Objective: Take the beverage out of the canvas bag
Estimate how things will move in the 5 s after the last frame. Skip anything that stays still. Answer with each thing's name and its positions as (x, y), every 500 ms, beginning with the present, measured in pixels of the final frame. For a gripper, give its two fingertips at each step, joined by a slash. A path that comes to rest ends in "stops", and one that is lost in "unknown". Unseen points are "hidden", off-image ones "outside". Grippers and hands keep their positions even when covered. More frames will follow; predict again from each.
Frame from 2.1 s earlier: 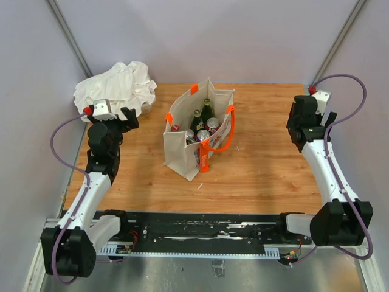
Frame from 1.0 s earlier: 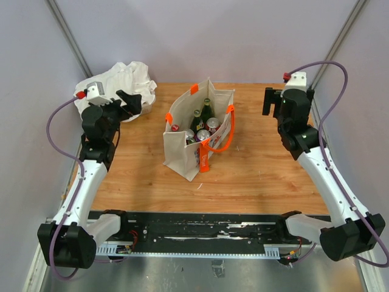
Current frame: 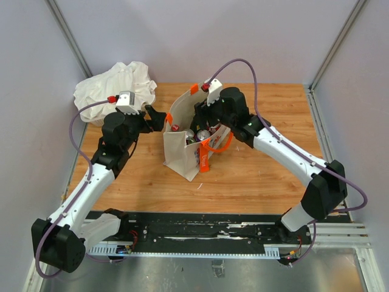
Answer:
cola bottle with red cap: (178, 145) (178, 145) (178, 145) hidden hidden hidden hidden hidden (194, 89) hidden hidden
robot's right gripper: (194, 118)/(207, 109) (180, 132)/(192, 120) (173, 143)/(185, 129) (169, 137)/(181, 124) (168, 134)/(177, 124) (170, 131)/(174, 127) (170, 133)/(174, 128) (169, 120)/(173, 115) (178, 94)/(183, 89) (211, 55)/(219, 50) (278, 57)/(287, 55)

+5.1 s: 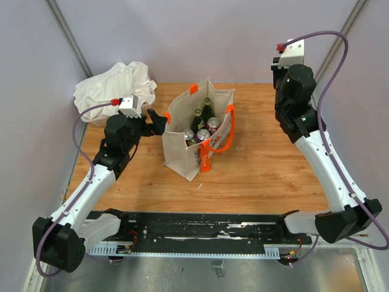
robot's left gripper: (147, 117)/(167, 117) (147, 117)/(166, 117) (145, 116)/(165, 116) (144, 116)/(163, 115) (144, 111)/(164, 111) (145, 108)/(166, 109) (146, 123)/(165, 124) (150, 125)/(168, 127) (153, 124)/(171, 126) (159, 127)/(168, 128) (166, 132)/(167, 132)
robot's right gripper: (283, 65)/(291, 65) (277, 87)/(283, 87) (271, 90)/(277, 90) (266, 90)/(283, 92) (258, 82)/(283, 82) (237, 81)/(248, 78) (204, 106)/(208, 103) (184, 131)/(187, 127) (176, 142)/(178, 139) (167, 155)/(168, 154) (174, 166)/(179, 157)

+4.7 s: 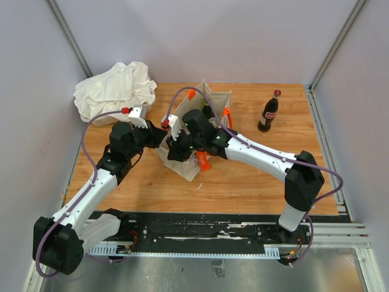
robot's left gripper: (165, 131)/(166, 131) (166, 132)/(167, 132) (165, 132)/(165, 132) (166, 135)/(166, 135) (166, 136)/(166, 136) (164, 135)/(165, 135) (164, 136)/(164, 136) (163, 136)/(164, 136) (158, 142)/(173, 143) (163, 148)/(176, 150) (168, 156)/(177, 158)
robot's right gripper: (168, 159)/(170, 156) (179, 169)/(186, 158) (190, 165)/(192, 161) (192, 167)/(193, 166) (194, 173)/(200, 167) (203, 159)/(214, 150) (195, 152)/(208, 142) (197, 152)/(201, 149) (198, 164)/(198, 164) (196, 166)/(197, 165) (195, 166)/(195, 165)

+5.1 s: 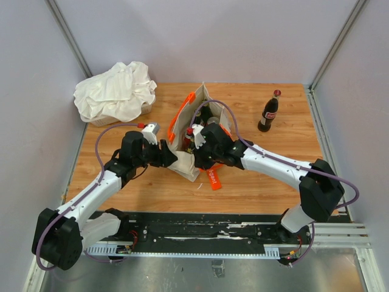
green glass bottle: (193, 150) (193, 150) (193, 150) (193, 150) (193, 150) (193, 150) (199, 130) hidden hidden (275, 136) (269, 133)
robot's right gripper: (195, 166)/(195, 165) (194, 167)/(202, 160) (189, 139)/(201, 130) (186, 136)/(199, 127) (188, 140)/(195, 135) (188, 140)/(193, 136) (189, 126)/(194, 121) (228, 88)/(236, 85) (287, 104)/(294, 105) (280, 118)/(286, 119) (273, 115)/(280, 115)

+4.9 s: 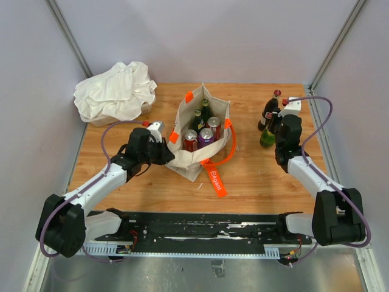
robot's right gripper: (274, 114)/(280, 115) (271, 120)/(277, 121) (270, 114)/(291, 116) (230, 90)/(251, 82) (195, 129)/(209, 117) (186, 140)/(200, 128) (182, 142)/(195, 130) (182, 143)/(195, 131) (183, 145)/(194, 134) stops

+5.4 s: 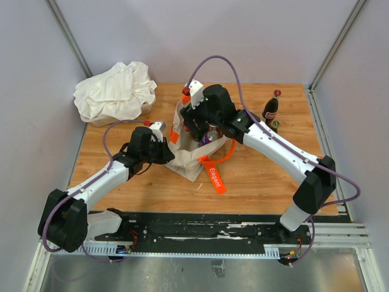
red soda can: (191, 124) hidden hidden hidden (247, 122) (247, 127) stops
robot's right gripper: (185, 123)/(196, 112) (207, 97)/(222, 87) (250, 85)/(267, 81) (243, 107)/(258, 104) (241, 119)/(255, 117) (240, 125)/(254, 123) (238, 123)/(257, 122) (230, 100)/(252, 97) (193, 112)/(212, 102) (192, 134)/(210, 124) (196, 141)/(215, 134)

